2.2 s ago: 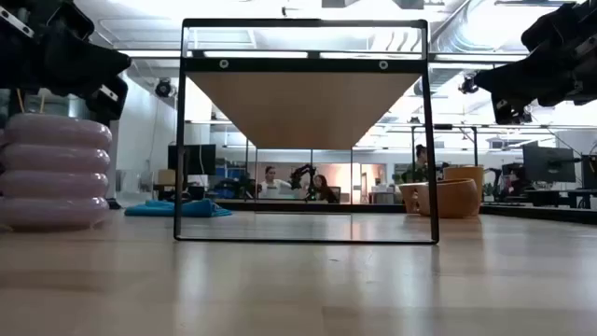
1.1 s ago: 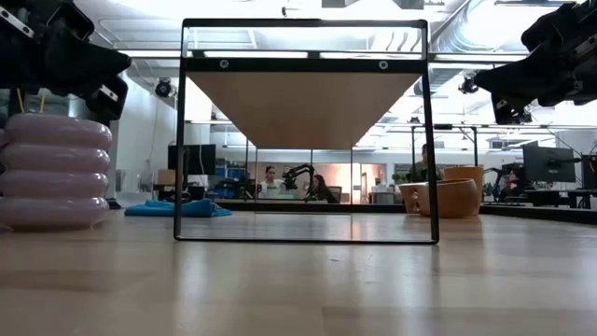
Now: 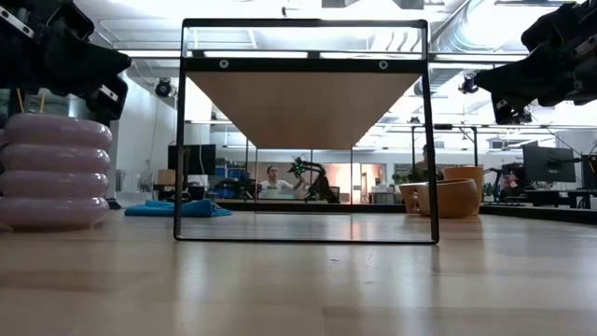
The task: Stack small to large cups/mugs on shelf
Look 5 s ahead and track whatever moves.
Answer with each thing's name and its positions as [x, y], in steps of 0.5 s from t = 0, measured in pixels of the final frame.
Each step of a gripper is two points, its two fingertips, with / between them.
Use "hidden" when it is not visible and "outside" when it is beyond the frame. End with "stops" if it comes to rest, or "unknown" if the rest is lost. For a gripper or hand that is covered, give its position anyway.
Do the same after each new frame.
robot's left gripper: [124, 35]/[124, 35] [124, 35]/[124, 35] outside outside outside outside outside outside outside outside outside

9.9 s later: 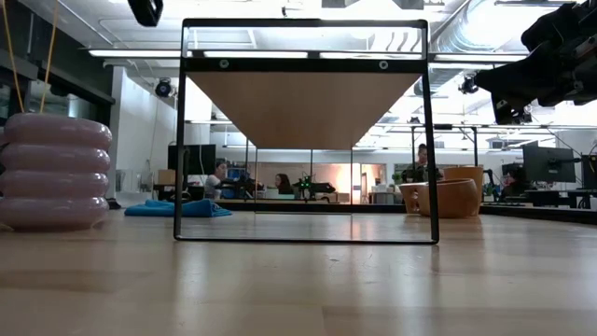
translucent teal cup: hidden hidden hidden hidden [294, 0] [293, 3] [281, 31] [265, 52] [266, 56] [266, 61] [266, 65]
robot's left gripper: outside outside outside outside outside outside [259, 20]/[259, 20] [249, 56]/[249, 56] [250, 62]/[250, 62] [250, 64]/[250, 64] [247, 71]/[247, 71]

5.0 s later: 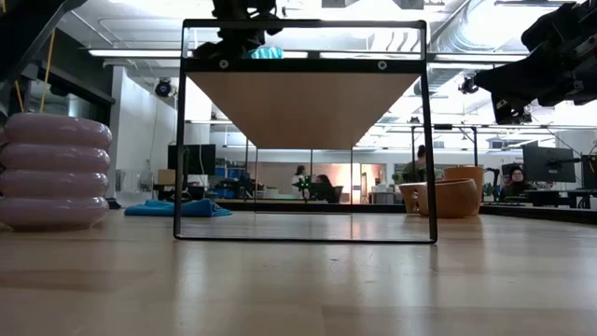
translucent teal cup: [266, 65] [266, 65] [270, 67] [274, 69] stops
robot's left gripper: [247, 71]/[247, 71] [244, 70]/[248, 68] [244, 71]/[254, 66] [254, 68]/[268, 60] [257, 67]/[270, 58] [254, 60]/[267, 50] [253, 33]/[265, 22] outside outside outside outside

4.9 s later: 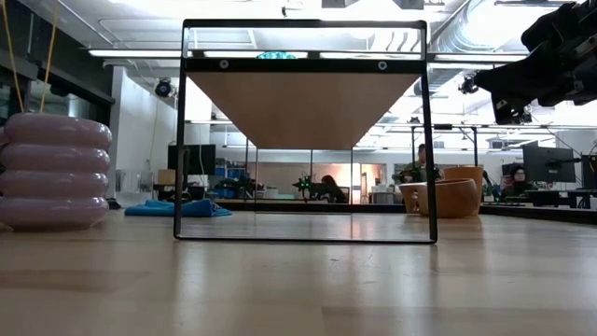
robot's right gripper: [473, 82]/[473, 82] [473, 82]/[473, 82] [473, 82]/[473, 82] [473, 82]/[473, 82] [473, 82]/[473, 82] [473, 82]/[473, 82] [479, 10]/[479, 10] outside outside outside outside

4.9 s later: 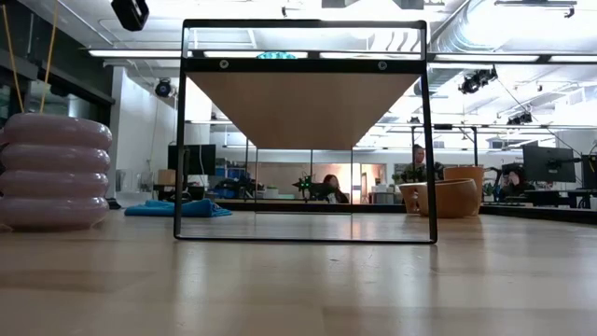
robot's right gripper: outside outside outside outside outside outside outside [371, 6]/[371, 6] [358, 70]/[358, 70] [351, 90]/[351, 90] [347, 90]/[347, 90]

